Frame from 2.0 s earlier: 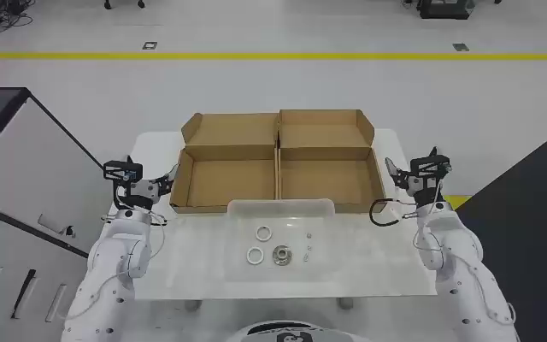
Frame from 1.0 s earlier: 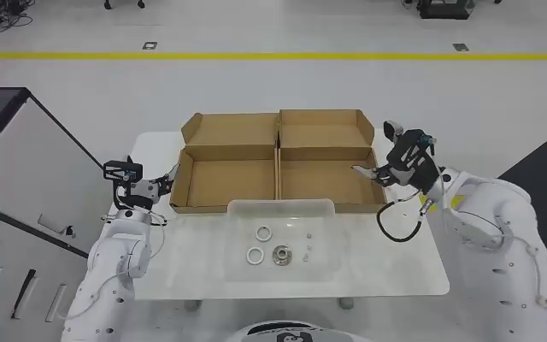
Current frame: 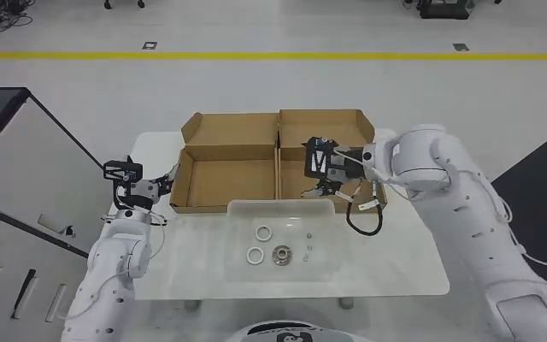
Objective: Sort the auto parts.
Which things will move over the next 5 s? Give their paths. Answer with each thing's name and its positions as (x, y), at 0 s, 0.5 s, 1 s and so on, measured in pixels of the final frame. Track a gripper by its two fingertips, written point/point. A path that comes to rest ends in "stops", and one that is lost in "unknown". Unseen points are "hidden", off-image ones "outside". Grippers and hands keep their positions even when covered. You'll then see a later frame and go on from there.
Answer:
robot's right gripper: (302, 200)/(307, 143) (306, 236)/(303, 180) (312, 249)/(305, 193) (312, 252)/(306, 195) (312, 264)/(308, 209) (308, 264)/(303, 215) (310, 259)/(308, 234) (307, 266)/(305, 241) (307, 266)/(306, 242) (308, 267)/(307, 245) (308, 267)/(307, 248)

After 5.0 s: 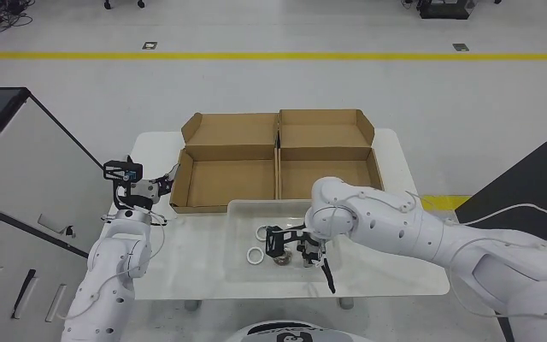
white plastic bolt: hidden hidden (306, 258) (303, 244) (300, 230) (297, 213) (297, 183) (297, 154) (324, 127) (378, 126) (331, 140)
robot's right gripper: (308, 267)/(307, 248) (308, 266)/(307, 249) (308, 258)/(308, 254) (302, 248)/(302, 248) (300, 245)/(300, 245) (306, 205)/(306, 205) (298, 183)/(298, 183) (297, 138)/(296, 138) (312, 129)/(311, 129) (378, 129)/(376, 129) (317, 143)/(316, 143)

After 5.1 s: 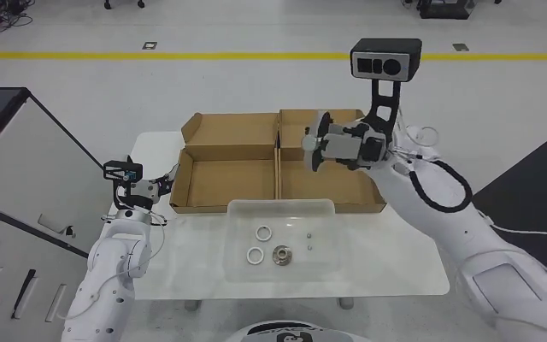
white plastic bolt: (309, 143) (386, 119) (406, 120) (333, 152) (364, 158) (389, 152) (391, 150) (407, 143) (424, 143) (354, 147) (351, 152)
robot's right gripper: (307, 146)/(306, 145) (371, 127)/(369, 127) (392, 126)/(390, 126) (316, 155)/(315, 155) (367, 158)/(366, 157) (378, 156)/(376, 156) (378, 156)/(376, 156) (398, 146)/(397, 146) (420, 146)/(418, 145) (351, 148)/(350, 147) (326, 130)/(326, 130)

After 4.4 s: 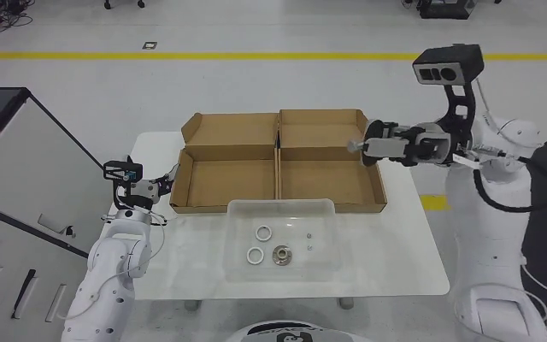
white plastic bolt: (355, 146) (352, 151) (349, 157) (347, 161) hidden hidden hidden hidden (351, 179) (351, 179) hidden
robot's right gripper: (355, 148)/(354, 148) (327, 130)/(327, 130) (342, 139)/(342, 139) (355, 163)/(355, 162) (351, 177)/(351, 177) (349, 175)/(350, 175) (357, 173)/(357, 173) (354, 179)/(355, 179) (349, 181)/(359, 176) (335, 174)/(370, 155) (333, 191)/(357, 154)

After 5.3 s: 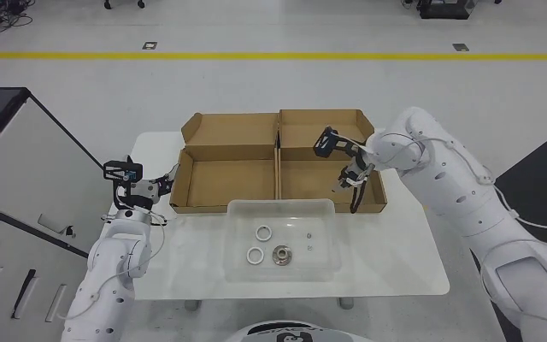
silver metal bolt: (309, 248) (309, 248) (309, 248) hidden hidden hidden hidden hidden hidden hidden (296, 234)
robot's right gripper: (333, 194)/(356, 156) (318, 207)/(333, 159) (318, 250)/(320, 194) (315, 269)/(314, 215) (311, 262)/(310, 230) (313, 262)/(312, 236) (312, 262)/(312, 241) (308, 256)/(309, 236) (309, 254)/(310, 238) (308, 245)/(308, 244) (299, 234)/(299, 234)

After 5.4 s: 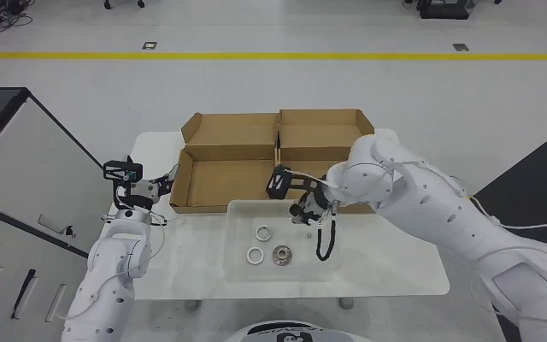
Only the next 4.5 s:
silver metal bolt: (292, 221) (291, 192) (308, 149) (362, 128) (404, 130) (432, 132) (438, 134) (352, 134) (358, 140) (392, 131)
robot's right gripper: (296, 219)/(296, 219) (294, 191)/(294, 190) (293, 150)/(293, 150) (375, 122)/(374, 122) (357, 149)/(356, 149) (360, 166)/(358, 166) (439, 133)/(437, 134) (344, 130)/(343, 130) (334, 147)/(333, 148) (385, 133)/(384, 133)

